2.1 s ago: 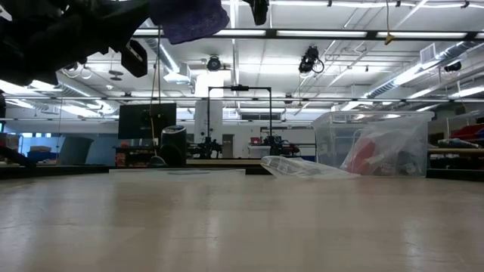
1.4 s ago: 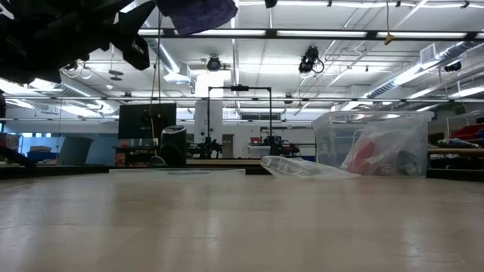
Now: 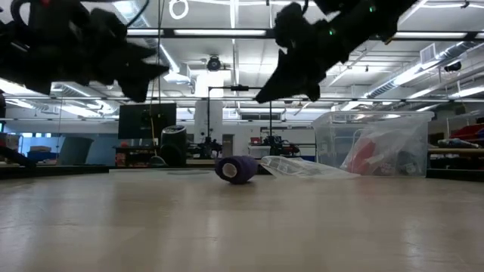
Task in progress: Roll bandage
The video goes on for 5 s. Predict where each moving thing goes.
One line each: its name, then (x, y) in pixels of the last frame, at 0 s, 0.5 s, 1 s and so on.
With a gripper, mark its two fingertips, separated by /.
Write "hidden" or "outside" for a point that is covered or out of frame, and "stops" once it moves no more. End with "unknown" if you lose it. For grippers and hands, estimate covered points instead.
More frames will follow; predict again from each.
purple bandage roll: (236, 169) (232, 169) (232, 169) (230, 170) (228, 171) (226, 171) (221, 171) (216, 169) stops
robot's left gripper: (168, 63)/(155, 48) (167, 107)/(160, 99) (154, 151)/(155, 152) (159, 149)/(160, 149) (172, 121)/(171, 119) (167, 155)/(166, 153) (203, 170)/(203, 169) (213, 152)/(213, 151) stops
robot's right gripper: (257, 99)/(257, 99) (246, 116)/(246, 116) (233, 152)/(233, 152) (216, 166)/(216, 166) (217, 129)/(217, 129) (249, 167)/(249, 167) (244, 167)/(244, 167) (233, 162)/(233, 162) (229, 151)/(229, 151) (224, 142)/(231, 147) (222, 140)/(230, 145)

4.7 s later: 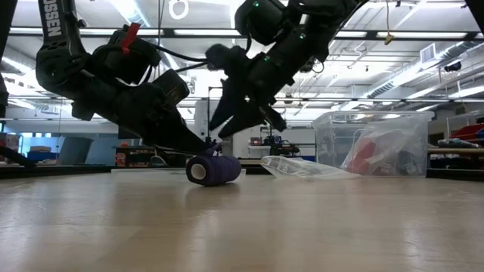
purple bandage roll: (214, 170) (214, 170) (215, 171) (217, 170) (221, 169) (225, 168) (226, 168) (224, 169) (219, 169) (214, 170) (209, 170)
robot's left gripper: (211, 153)/(211, 152) (212, 153)/(211, 152) (212, 152)/(212, 151) (212, 152)/(212, 151) (213, 144)/(212, 143) (218, 150)/(218, 150) (211, 144)/(207, 142) (214, 140)/(209, 147) (216, 145)/(212, 158) (205, 106)/(204, 115) (160, 156)/(157, 158)
robot's right gripper: (211, 130)/(220, 137) (219, 138)/(228, 144) (216, 148)/(222, 152) (219, 146)/(219, 146) (235, 145)/(235, 145) (237, 141)/(237, 141) (243, 144)/(243, 144) (243, 144)/(243, 144) (241, 143)/(241, 143) (238, 140)/(238, 140) (240, 155)/(240, 155)

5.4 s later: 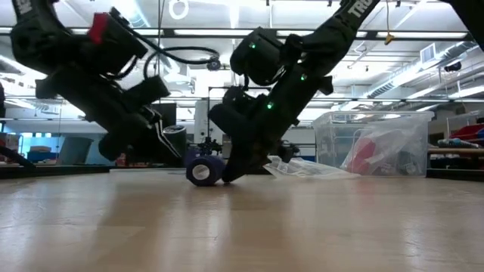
purple bandage roll: (205, 171) (204, 165) (204, 160) (205, 163) (207, 168) (209, 168) (211, 167) (213, 170) stops
robot's left gripper: (181, 161)/(180, 164) (204, 149)/(204, 151) (205, 151)/(204, 152) (204, 153)/(203, 154) (207, 148)/(206, 149) (208, 145)/(207, 146) (207, 159)/(206, 159) (208, 163)/(207, 163) stops
robot's right gripper: (226, 181)/(226, 181) (222, 178)/(222, 178) (221, 183)/(221, 183) (244, 170)/(249, 172) (212, 136)/(213, 137) (224, 158)/(224, 158) (225, 157)/(225, 157) (211, 136)/(212, 136) (219, 161)/(219, 161) (230, 157)/(231, 157) (232, 150)/(232, 150)

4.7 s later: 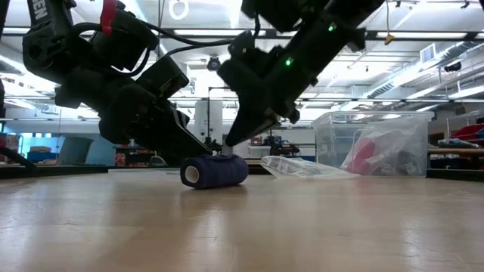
robot's right gripper: (229, 144)/(229, 144) (238, 157)/(238, 157) (236, 142)/(236, 142) (223, 160)/(223, 160) (227, 146)/(227, 146) (218, 153)/(218, 153) (232, 162)/(232, 162) (237, 144)/(239, 141) (237, 150)/(237, 146) (238, 154)/(237, 152) (239, 154)/(239, 154)

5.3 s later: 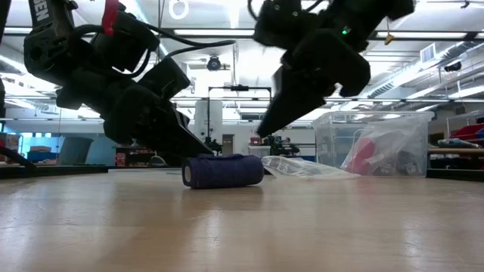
clear plastic bag: (304, 168) (304, 168) (303, 168) (298, 168) (292, 168) (292, 168) (291, 168) (291, 168) (288, 160) (289, 155) (300, 163)
robot's left gripper: (211, 159)/(210, 159) (217, 102)/(216, 102) (214, 105)/(212, 103) (213, 108)/(210, 106) (213, 111)/(211, 110) (213, 111)/(211, 110) (213, 111)/(211, 110) (213, 111)/(211, 110) (215, 104)/(214, 103) (215, 55)/(213, 55) (209, 64)/(204, 63)
robot's right gripper: (258, 137)/(258, 136) (321, 144)/(321, 144) (332, 172)/(329, 167) (322, 170)/(321, 169) (320, 166)/(319, 163) (322, 169)/(319, 163) (322, 173)/(318, 168) (319, 175)/(316, 171) (305, 166)/(305, 165) (277, 93)/(277, 93) (278, 25)/(278, 25)

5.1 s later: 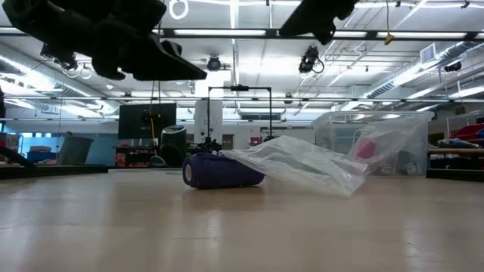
clear plastic bag: (302, 165) (302, 165) (301, 165) (295, 163) (295, 163) (300, 164) (301, 163) (302, 163) (299, 160) (295, 129) (291, 89)
robot's left gripper: (206, 74)/(201, 74) (204, 84)/(199, 83) (206, 97)/(202, 97) (206, 96)/(202, 96) (209, 81)/(204, 80) (216, 61)/(212, 49) (203, 108)/(197, 107) (206, 121)/(204, 121) (206, 121)/(204, 120) (209, 103)/(206, 101) (188, 54)/(182, 48)
robot's right gripper: (281, 34)/(281, 34) (260, 127)/(263, 129) (263, 164)/(268, 159) (273, 164)/(275, 162) (273, 107)/(273, 107) (244, 50)/(244, 50) (267, 112)/(267, 113) (271, 164)/(270, 151) (250, 153)/(255, 140) (263, 106)/(263, 105) outside

